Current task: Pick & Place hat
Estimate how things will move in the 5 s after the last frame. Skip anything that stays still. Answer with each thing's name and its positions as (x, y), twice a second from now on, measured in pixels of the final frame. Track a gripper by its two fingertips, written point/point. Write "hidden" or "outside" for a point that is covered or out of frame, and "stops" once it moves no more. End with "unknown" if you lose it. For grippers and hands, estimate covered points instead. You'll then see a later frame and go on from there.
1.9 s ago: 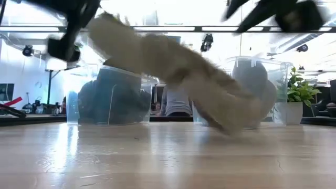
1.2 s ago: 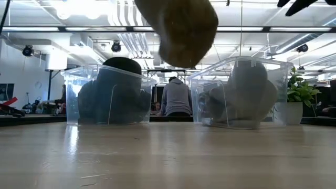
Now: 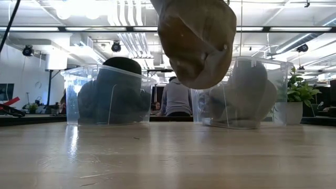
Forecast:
beige knit hat: (192, 32) (195, 30) (198, 29) (211, 32) (238, 25) (240, 33) (229, 54) (234, 76) (234, 80) (225, 79) (225, 79)
robot's left gripper: outside outside outside outside outside outside outside outside outside outside (78, 53)/(71, 55)
robot's right gripper: outside outside outside outside outside outside (223, 15)/(223, 15) (236, 62)/(236, 62) (236, 61)/(238, 63) (238, 29)/(242, 35) (280, 47)/(282, 54)

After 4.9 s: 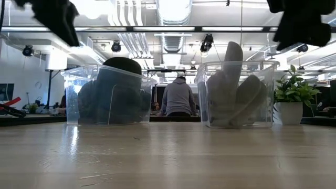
clear plastic bin with dark hats: (108, 95) (108, 95) (111, 96) (114, 96) (117, 97) (117, 97) (117, 96) (133, 91) (146, 89) (147, 92) (148, 94)
robot's left gripper: (78, 43)/(75, 43) (85, 54)/(80, 59) (107, 65)/(103, 68) (112, 46)/(109, 49) (84, 51)/(78, 54) (98, 70)/(93, 74) (105, 84)/(102, 85) (128, 81)/(127, 81) (149, 80)/(149, 80) (154, 74)/(154, 74) (153, 73)/(152, 73)
robot's right gripper: (273, 42)/(275, 50) (276, 52)/(279, 59) (270, 50)/(273, 57) (294, 54)/(297, 60) (298, 52)/(302, 58) (297, 50)/(302, 57) (291, 49)/(296, 55) (293, 50)/(298, 54) (290, 51)/(294, 53) (290, 49)/(299, 55) (293, 58)/(300, 62)

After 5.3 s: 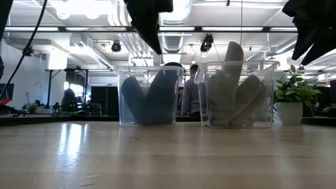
beige knit hat: (225, 79) (220, 80) (216, 81) (213, 82) (213, 82) (211, 83) stops
clear plastic bin with light hats: (237, 94) (231, 95) (225, 95) (220, 96) (220, 96) (219, 96) stops
robot's left gripper: (157, 53)/(157, 52) (150, 11)/(151, 5) (142, 2)/outside (130, 8)/(128, 1) (117, 20)/(116, 15) (102, 40)/(99, 36) (94, 41)/(91, 35) outside outside outside (77, 19)/(70, 8)
robot's right gripper: (294, 60)/(302, 64) (279, 69)/(287, 72) (256, 74)/(263, 77) (248, 77)/(255, 79) (260, 67)/(268, 72) (225, 75)/(233, 80) (212, 63)/(219, 69) outside/(226, 3) outside outside/(247, 5) (259, 8)/(255, 19)

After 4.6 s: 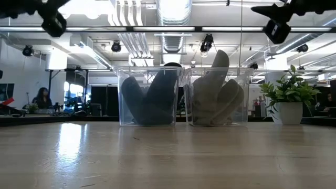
robot's left gripper: outside (78, 25)/(71, 14) (80, 43)/(73, 35) (81, 51)/(75, 44) (83, 50)/(77, 45) stops
robot's right gripper: outside/(250, 7) (259, 10)/(255, 22) (256, 17)/(252, 27) (256, 19)/(253, 29) (255, 19)/(252, 30) (255, 19)/(252, 30) (261, 22)/(257, 33) outside (285, 7)/(275, 13) (287, 16)/(277, 22) (286, 34)/(276, 40)

